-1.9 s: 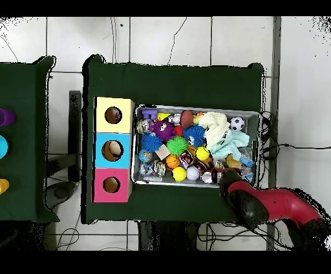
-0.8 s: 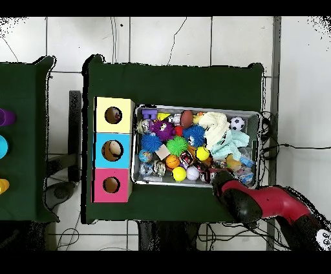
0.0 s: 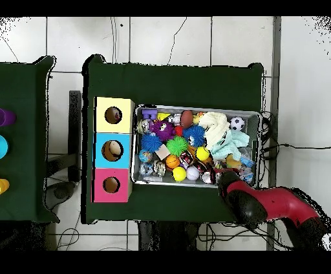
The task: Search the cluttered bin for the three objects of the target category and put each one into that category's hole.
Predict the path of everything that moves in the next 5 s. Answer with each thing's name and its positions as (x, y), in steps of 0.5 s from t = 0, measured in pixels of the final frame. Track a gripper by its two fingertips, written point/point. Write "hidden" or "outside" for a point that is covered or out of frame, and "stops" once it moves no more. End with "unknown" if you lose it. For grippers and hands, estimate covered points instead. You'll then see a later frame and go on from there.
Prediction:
gripper: (212, 162)/(221, 161) (212, 161)/(221, 160) (209, 161)/(218, 160) (212, 161)/(221, 160) (215, 161)/(224, 160) (217, 159)/(217, 159) (217, 158)/(217, 158) (220, 158)/(220, 158) (228, 158)/(228, 158) (221, 158)/(231, 158) (220, 159)/(230, 158)

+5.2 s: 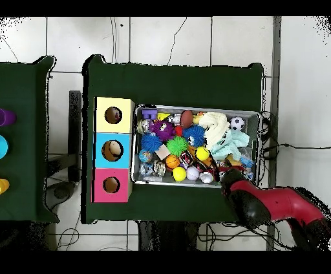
gripper: (216, 160)/(226, 159) (211, 163)/(220, 162) (216, 167)/(225, 166) (202, 168)/(211, 166) (191, 166)/(200, 164) (196, 166)/(205, 165) (208, 173)/(218, 172) (210, 179)/(220, 179) (208, 180)/(218, 179) (212, 179)/(222, 179) (209, 177)/(218, 176)

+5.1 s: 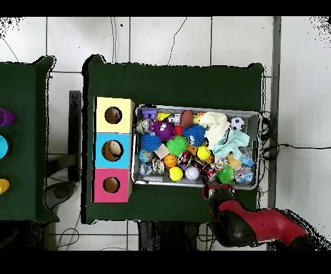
bag of colorful pieces: (221, 166) (221, 166) (222, 166) (222, 166) (222, 166) (222, 166) (222, 165) (222, 165) (221, 166) (218, 166) (213, 165)
gripper: (207, 177)/(217, 176) (208, 172)/(217, 172) (213, 168)/(223, 168) (212, 164)/(221, 163) (212, 163)/(221, 163) (213, 163)/(222, 163) (216, 160)/(225, 160) (213, 159)/(222, 160) (213, 161)/(222, 161) (207, 161)/(214, 160) (208, 161)/(208, 161)

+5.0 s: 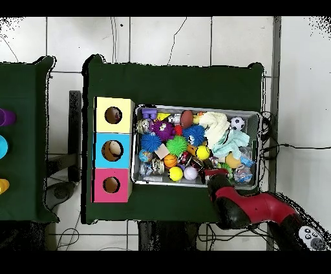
gripper: (208, 161)/(208, 161) (212, 165)/(212, 165) (218, 166)/(218, 166) (218, 163)/(218, 163) (205, 167)/(213, 166) (203, 170)/(212, 169) (208, 173)/(218, 173) (202, 170)/(212, 170) (204, 168)/(214, 167) stops

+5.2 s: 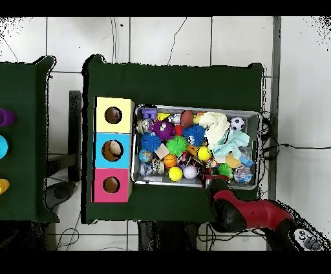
bag of colorful pieces: (212, 165) (213, 165) (213, 164) (212, 164) (212, 164) (211, 164) (210, 163) (207, 163) (204, 163) (201, 163) (199, 163)
yellow smiley ball: (204, 154) (205, 153) (205, 152) (205, 152) (204, 152) (204, 151) (203, 151) (200, 149) (195, 147) (187, 142) (180, 134)
orange wooden toy: (199, 154) (198, 153) (198, 153) (198, 153) (198, 153) (197, 152) (196, 152) (195, 151) (194, 151) (192, 150) (191, 149)
gripper: (206, 167)/(215, 167) (206, 164)/(215, 164) (208, 162)/(215, 162) (212, 162)/(212, 162) (212, 162)/(212, 162) (211, 162)/(211, 162) (210, 162)/(210, 162) (208, 163)/(209, 163) (204, 163)/(204, 163) (199, 164)/(200, 164) (197, 163)/(197, 163)

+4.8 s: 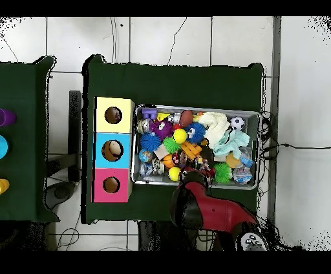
bag of colorful pieces: (200, 163) (194, 163) (186, 162) (177, 161) (175, 161) (155, 166) (145, 164) (141, 159) (130, 150) (123, 139) (118, 128)
orange wooden toy: (191, 149) (193, 151) (197, 154) (200, 155) stops
gripper: (198, 163)/(198, 163) (195, 164)/(195, 164) (181, 164)/(182, 164) (172, 161)/(173, 161) (171, 159)/(171, 159) (150, 165)/(151, 165) (140, 164)/(140, 164) (137, 159)/(137, 159) (128, 150)/(129, 150) (120, 136)/(120, 136) (115, 122)/(115, 122)

